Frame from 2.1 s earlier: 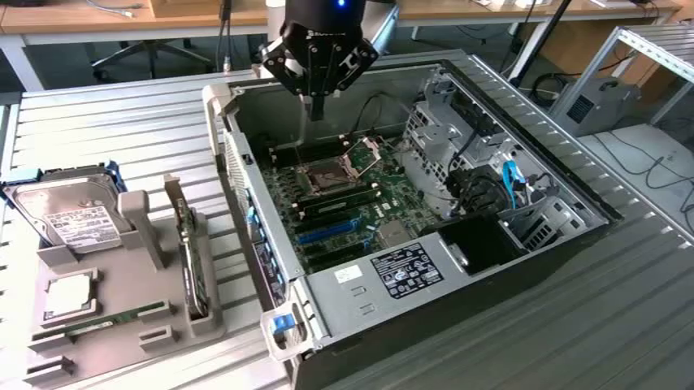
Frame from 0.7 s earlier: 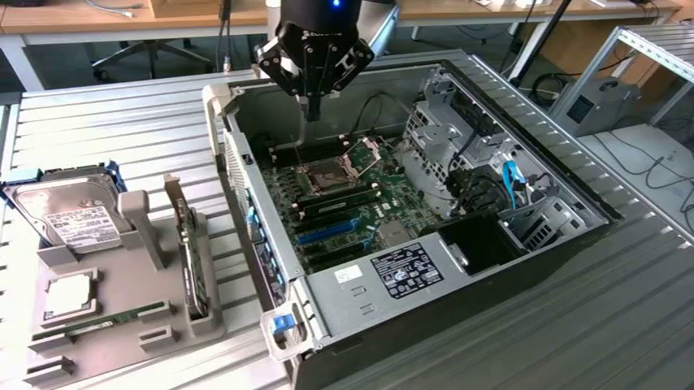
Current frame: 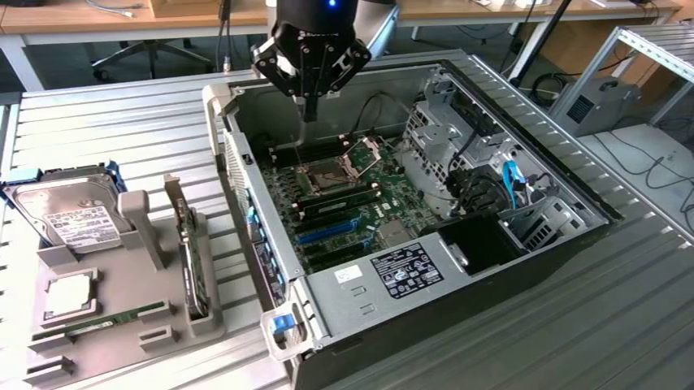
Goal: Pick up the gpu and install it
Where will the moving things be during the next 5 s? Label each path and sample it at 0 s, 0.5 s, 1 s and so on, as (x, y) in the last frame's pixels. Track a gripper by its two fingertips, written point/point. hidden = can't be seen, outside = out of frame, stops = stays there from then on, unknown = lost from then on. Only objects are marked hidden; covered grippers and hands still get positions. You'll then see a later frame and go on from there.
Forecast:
gripper: (308, 117)/(308, 117) (307, 117)/(306, 117) (306, 117)/(305, 118) (304, 118)/(304, 118) (303, 118)/(303, 118) (302, 118)/(301, 118) (301, 118)/(300, 118) (299, 119)/(298, 119) stops

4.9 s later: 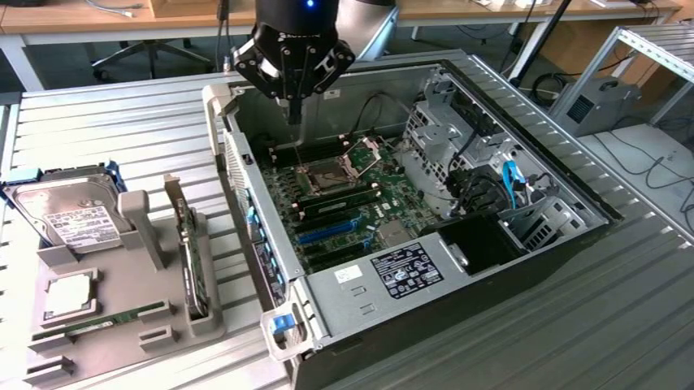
gripper: (295, 119)/(294, 119) (292, 120)/(291, 120) (289, 120)/(288, 120) (285, 121)/(285, 121) (283, 121)/(282, 122) (280, 122)/(280, 122) (278, 122)/(278, 122) (276, 123)/(276, 123) stops

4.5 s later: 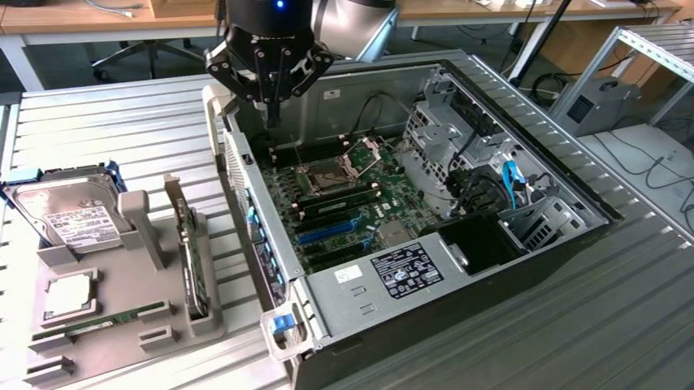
gripper: (273, 123)/(272, 123) (271, 123)/(271, 123) (270, 124)/(270, 124) (269, 124)/(269, 124) (268, 124)/(267, 124) (267, 124)/(266, 124) (265, 124)/(265, 125) (263, 125)/(263, 125) (260, 125)/(260, 125) stops

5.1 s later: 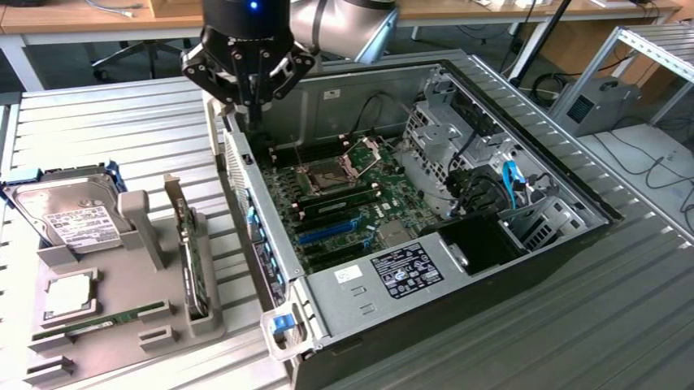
gripper: (255, 126)/(255, 126) (253, 127)/(253, 127) (252, 127)/(251, 127) (249, 127)/(249, 127) (248, 128)/(248, 128) (246, 128)/(245, 128) (244, 128)/(243, 128) (242, 129)/(241, 129) stops

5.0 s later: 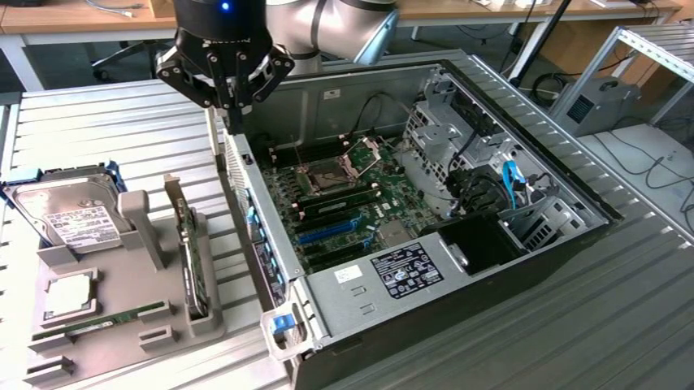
gripper: (237, 129)/(236, 130) (236, 130)/(235, 130) (234, 130)/(234, 130) (232, 131)/(232, 131) (231, 131)/(230, 131) (229, 131)/(229, 131) (225, 132)/(225, 132) (223, 133)/(223, 133) stops

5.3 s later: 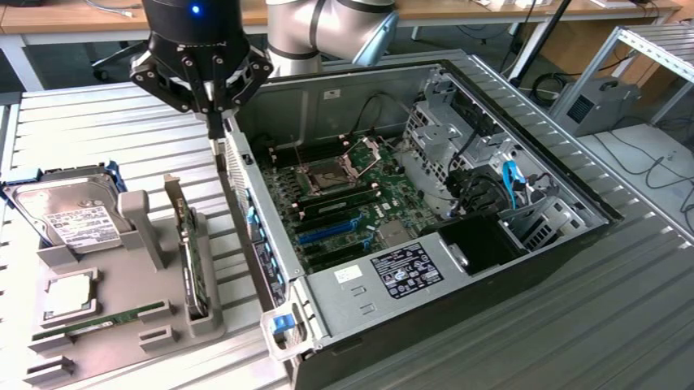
gripper: (218, 134)/(217, 134) (217, 134)/(216, 134) (216, 135)/(215, 135) (214, 135)/(213, 135) (212, 135)/(212, 135) (211, 136)/(210, 136) (209, 136)/(209, 136) (208, 137)/(208, 137) stops

